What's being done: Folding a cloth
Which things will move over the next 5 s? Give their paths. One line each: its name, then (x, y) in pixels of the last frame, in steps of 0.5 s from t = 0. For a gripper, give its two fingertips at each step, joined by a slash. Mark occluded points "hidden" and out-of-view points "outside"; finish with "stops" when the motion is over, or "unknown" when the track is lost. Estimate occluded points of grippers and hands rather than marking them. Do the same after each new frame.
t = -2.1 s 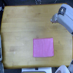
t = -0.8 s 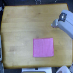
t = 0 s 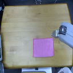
robot gripper: (53, 37)/(59, 36) (51, 38)/(57, 38) (49, 40)/(55, 40) (47, 41)/(53, 41) (47, 41)/(53, 42) (47, 42)/(52, 42) (47, 43)/(53, 43) (48, 44)/(53, 44) (48, 44)/(53, 45) (49, 44)/(52, 44) (50, 44)/(51, 44)

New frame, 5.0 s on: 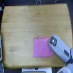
pink cloth: (44, 47) (43, 47) (43, 47) (40, 48) (38, 49) (36, 49) (35, 50) (33, 51) (32, 52) (32, 52) (32, 53)
robot gripper: (50, 44)/(51, 44) (50, 43)/(51, 44) (49, 42)/(50, 42) (46, 42)/(46, 42) (41, 41)/(42, 41) (38, 41)/(39, 41) (34, 44)/(35, 44) (31, 47)/(31, 47) (29, 48)/(30, 48) (28, 49)/(29, 49) (28, 49)/(29, 49)

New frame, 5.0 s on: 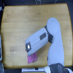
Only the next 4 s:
robot gripper: (28, 49)/(29, 49) (28, 49)/(29, 49) (26, 49)/(28, 49) (25, 49)/(29, 48) (25, 48)/(30, 48) (27, 42)/(33, 42) (33, 35)/(39, 35) (39, 28)/(45, 28) (46, 23)/(52, 23)

